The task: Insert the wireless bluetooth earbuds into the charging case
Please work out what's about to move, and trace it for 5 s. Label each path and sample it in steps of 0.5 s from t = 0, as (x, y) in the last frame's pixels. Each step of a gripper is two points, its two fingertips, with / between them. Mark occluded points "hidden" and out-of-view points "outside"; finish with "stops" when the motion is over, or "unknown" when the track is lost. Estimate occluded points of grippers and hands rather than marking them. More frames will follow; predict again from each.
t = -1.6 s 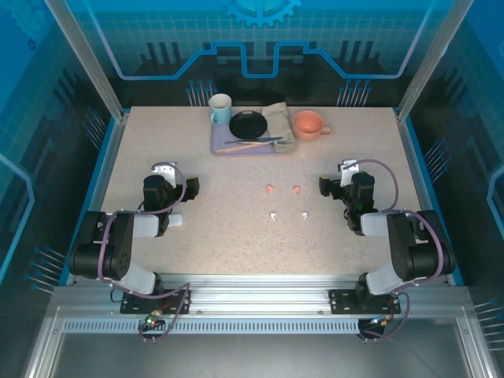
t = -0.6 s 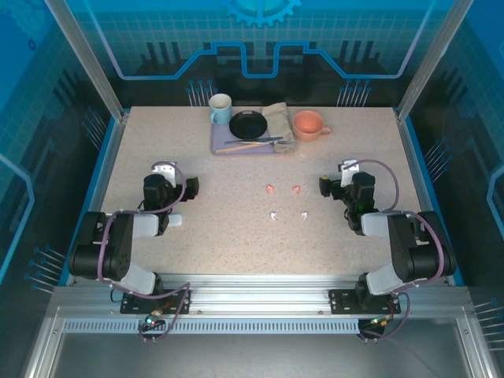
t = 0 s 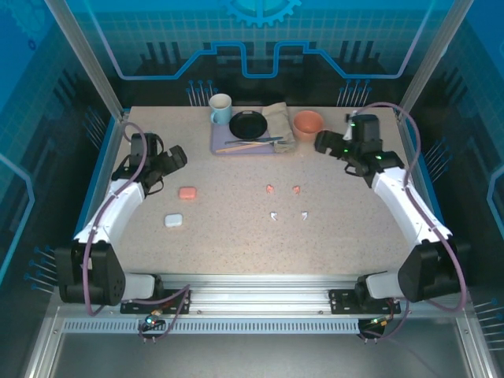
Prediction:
white earbud charging case: (173, 220) (173, 220) (173, 220) (175, 220) (184, 220) (199, 221) (213, 222) (216, 222) stops
robot's left gripper: (153, 168)/(178, 156) (161, 190)/(185, 177) (159, 219)/(183, 204) (163, 222)/(186, 206) (180, 217)/(203, 203) (200, 214)/(223, 199) (163, 189)/(184, 170) stops
robot's right gripper: (321, 140)/(347, 146) (250, 187)/(276, 187) (221, 198)/(249, 196) (255, 182)/(283, 185) (263, 183)/(291, 188) (261, 188)/(288, 193) (212, 204)/(240, 205) (211, 221)/(236, 219) (205, 224)/(229, 220) stops

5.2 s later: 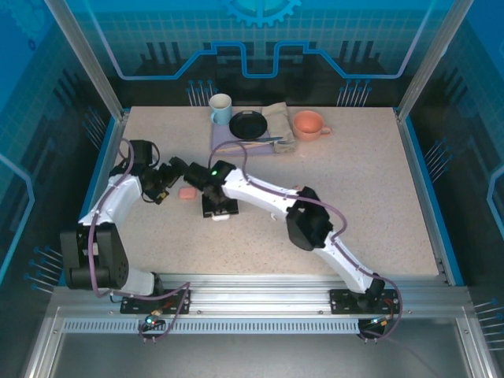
white earbud charging case: (220, 215) (249, 171) (248, 158) (242, 159) (240, 160) (239, 169) (246, 172) (248, 172) (248, 172) hidden hidden
robot's left gripper: (168, 192)/(185, 172) (197, 203)/(210, 188) (225, 188)/(237, 181) (233, 167)/(242, 162) (234, 165)/(240, 161) (235, 165)/(241, 162) (233, 166)/(241, 161) (188, 168)/(204, 151) (191, 171)/(208, 154) (190, 170)/(206, 154) (181, 167)/(197, 149)
robot's right gripper: (213, 214)/(229, 213) (247, 158)/(262, 165) (242, 150)/(253, 161) (234, 153)/(244, 165) (233, 156)/(242, 168) (233, 156)/(242, 167) (239, 155)/(250, 169) (240, 151)/(259, 159) (241, 168)/(260, 170) (225, 192)/(243, 190) (224, 172)/(246, 160)

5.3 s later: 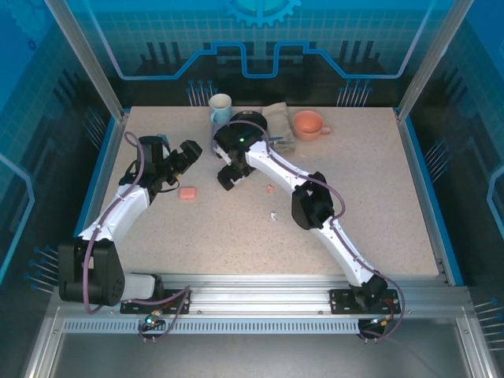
white earbud charging case: (239, 177) (239, 177) (239, 177) (238, 176) (239, 157) (237, 153) (236, 171) (236, 194) (236, 216) (236, 220) (236, 220)
robot's left gripper: (181, 168)/(198, 150) (183, 167)/(199, 150) (183, 167)/(199, 149) (182, 169)/(199, 151) (185, 178)/(200, 161) (198, 184)/(206, 161) (202, 182)/(210, 158) (189, 183)/(197, 158) (182, 187)/(190, 162) stops
robot's right gripper: (229, 184)/(248, 170) (229, 181)/(247, 167) (229, 184)/(245, 172) (230, 182)/(241, 174) (229, 161)/(242, 160) (228, 148)/(240, 152) (231, 177)/(243, 175) (223, 222)/(234, 212) (230, 229)/(242, 213) (221, 213)/(243, 208) (226, 214)/(249, 219)

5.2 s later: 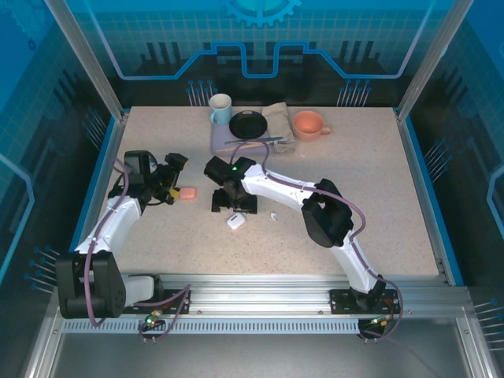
white earbud charging case: (236, 220) (238, 220) (240, 204) (242, 183) (241, 165) (233, 158) (231, 158) (229, 158) hidden hidden (265, 165)
robot's left gripper: (178, 188)/(186, 163) (178, 187)/(186, 162) (178, 188)/(186, 164) (178, 188)/(187, 164) (199, 203)/(210, 185) (217, 183)/(228, 175) (221, 169)/(231, 162) (227, 163)/(233, 159) (230, 159)/(233, 157) (238, 160)/(244, 162) (252, 167)/(257, 170)
robot's right gripper: (221, 211)/(247, 212) (231, 226)/(250, 209) (230, 230)/(246, 215) (232, 220)/(244, 212) (235, 160)/(247, 166) (227, 151)/(238, 160) (224, 153)/(234, 163) (221, 153)/(231, 164) (221, 148)/(235, 163) (259, 126)/(274, 144) (257, 153)/(272, 168)

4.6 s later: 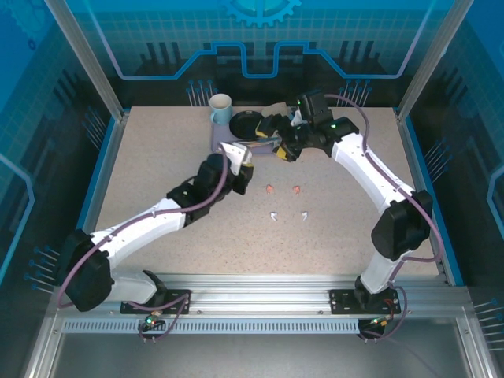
white earbud charging case: hidden (265, 165) (273, 164) (283, 164) (290, 162) (291, 159) (291, 151) (291, 143) (281, 143) (273, 145) (266, 145)
robot's left gripper: (243, 163)/(249, 166) (254, 167)/(258, 171) (272, 164)/(275, 168) (278, 160)/(280, 164) (282, 155)/(284, 158) (283, 156)/(285, 160) (285, 154)/(286, 157) (268, 135)/(286, 152) (187, 120)/(214, 110) (226, 154)/(234, 136) (247, 158)/(250, 149)
robot's right gripper: (259, 133)/(274, 150) (257, 157)/(271, 171) (274, 142)/(286, 157) (277, 145)/(288, 156) (290, 156)/(300, 168) (291, 158)/(296, 167) (293, 156)/(295, 160) (294, 145)/(296, 149) (284, 144)/(286, 147) (278, 146)/(280, 148) (270, 147)/(272, 149)

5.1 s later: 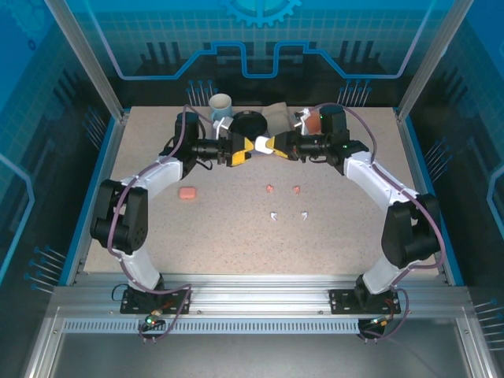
white earbud charging case: (265, 145) (261, 146) (261, 146) (259, 145) (259, 145) (257, 154) (254, 161) (259, 164) (259, 161) (251, 155) (244, 149)
robot's left gripper: (250, 156)/(253, 148) (255, 152)/(255, 147) (258, 152)/(258, 148) (259, 152)/(259, 149) (258, 151)/(258, 149) (252, 163)/(254, 164) (255, 163)/(256, 165) (260, 168)/(262, 171) (264, 172)/(265, 175) (251, 171)/(255, 174) (243, 154)/(247, 158)
robot's right gripper: (268, 146)/(270, 148) (266, 146)/(267, 148) (264, 147)/(266, 149) (263, 146)/(265, 148) (263, 145)/(265, 148) (281, 134)/(292, 140) (267, 161)/(279, 154) (260, 167)/(272, 156) (272, 146)/(287, 139) (292, 160)/(309, 162) (275, 206)/(294, 208)

